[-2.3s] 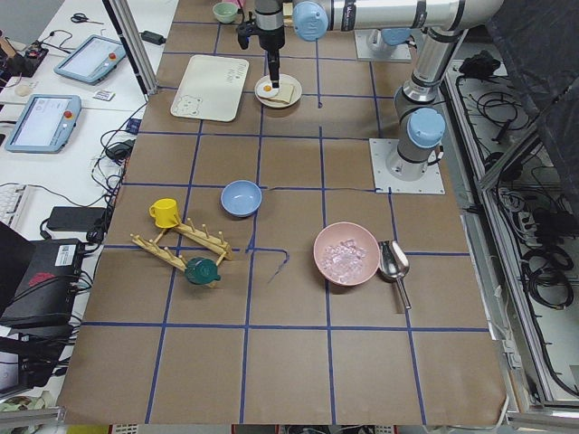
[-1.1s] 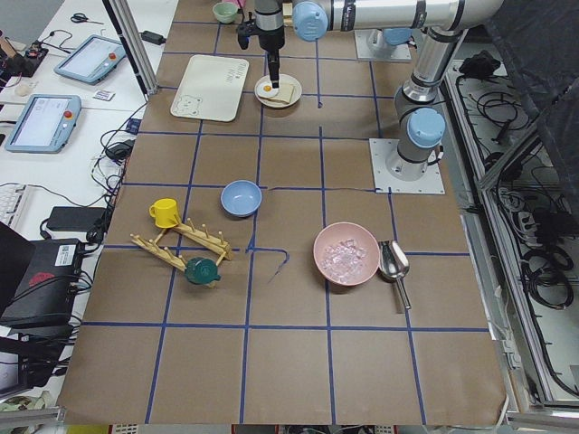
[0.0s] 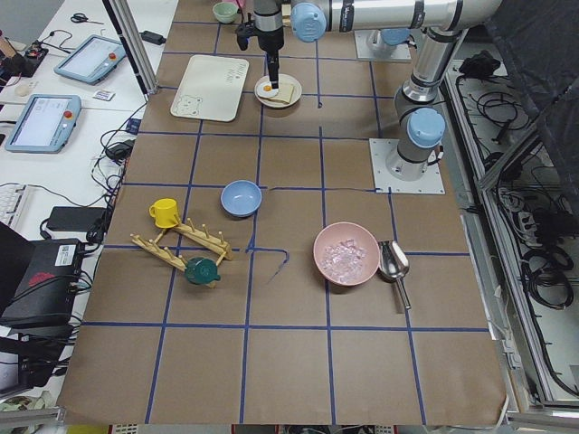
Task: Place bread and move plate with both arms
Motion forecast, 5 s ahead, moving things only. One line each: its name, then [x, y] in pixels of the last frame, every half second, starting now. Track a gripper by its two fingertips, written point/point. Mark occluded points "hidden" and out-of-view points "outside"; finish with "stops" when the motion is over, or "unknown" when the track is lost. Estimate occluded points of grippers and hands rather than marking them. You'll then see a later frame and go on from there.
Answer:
robot's right gripper: outside outside [283, 13]/outside [287, 19]/[286, 7] [291, 18]/[290, 11] [293, 18]/[292, 14] [293, 15]/[293, 14] [292, 11]/[292, 11] [294, 14]/[294, 13] stops

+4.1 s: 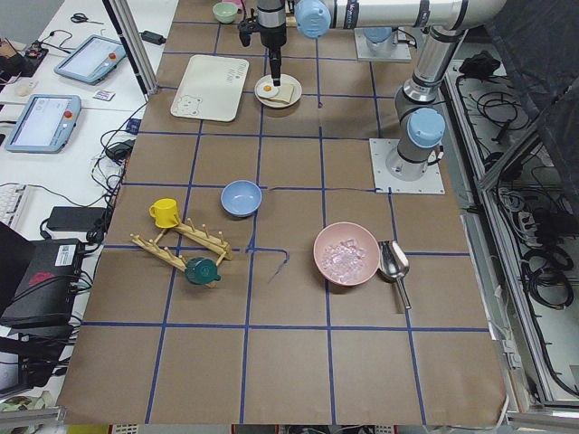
bread slice: [290, 13] [290, 13] [290, 13] [290, 13] [290, 13] [290, 13] [290, 13] [290, 12] [289, 12] [288, 11] [286, 24]
robot's right gripper: [294, 14]/[294, 13] [295, 15]/[295, 13] [297, 14]/[296, 12] [297, 13]/[297, 11] [298, 13]/[298, 12] [298, 13]/[298, 13] [297, 8]/[297, 8] outside outside outside [276, 21]/[276, 21]

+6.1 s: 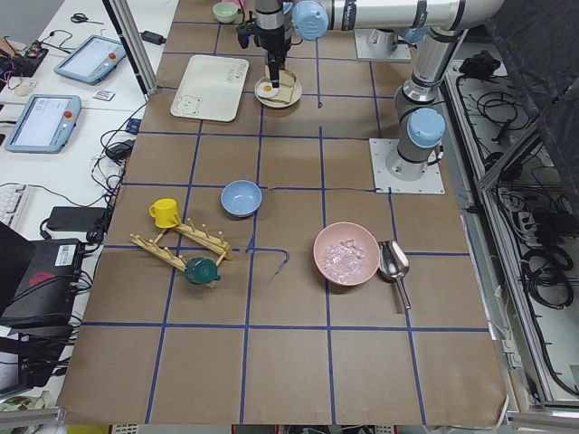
bread slice: [280, 77] [278, 83] [275, 90] stops
robot's left gripper: [276, 89]/[276, 72] [276, 90]/[275, 72] [275, 92]/[274, 75] [271, 91]/[270, 74] [269, 94]/[268, 76] [263, 108]/[263, 90] [267, 110]/[268, 100] [270, 110]/[271, 101] [271, 114]/[272, 105] [271, 115]/[273, 107] [273, 110]/[274, 107]
robot's right gripper: [283, 69]/[283, 69] [282, 70]/[282, 70] [272, 75]/[275, 67] [262, 49]/[265, 33] [260, 7]/outside outside stops

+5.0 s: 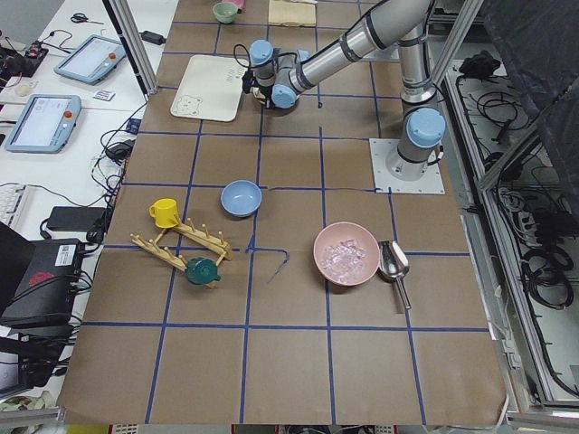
bread slice: [274, 91] [264, 85] [254, 78] [235, 78] [214, 80] [208, 81] stops
round cream plate with food: [278, 90] [267, 84] [257, 78] [239, 78] [218, 80] [212, 81] stops
robot's left gripper: [273, 110]/[274, 107] [270, 102]/[270, 100] [258, 92]/[258, 91] [233, 86]/[233, 85] [213, 94]/[213, 93] [208, 98]/[208, 96] [207, 98]/[208, 80] [215, 98]/[215, 78] [235, 89]/[236, 71] [259, 81]/[257, 63] [277, 83]/[275, 65]

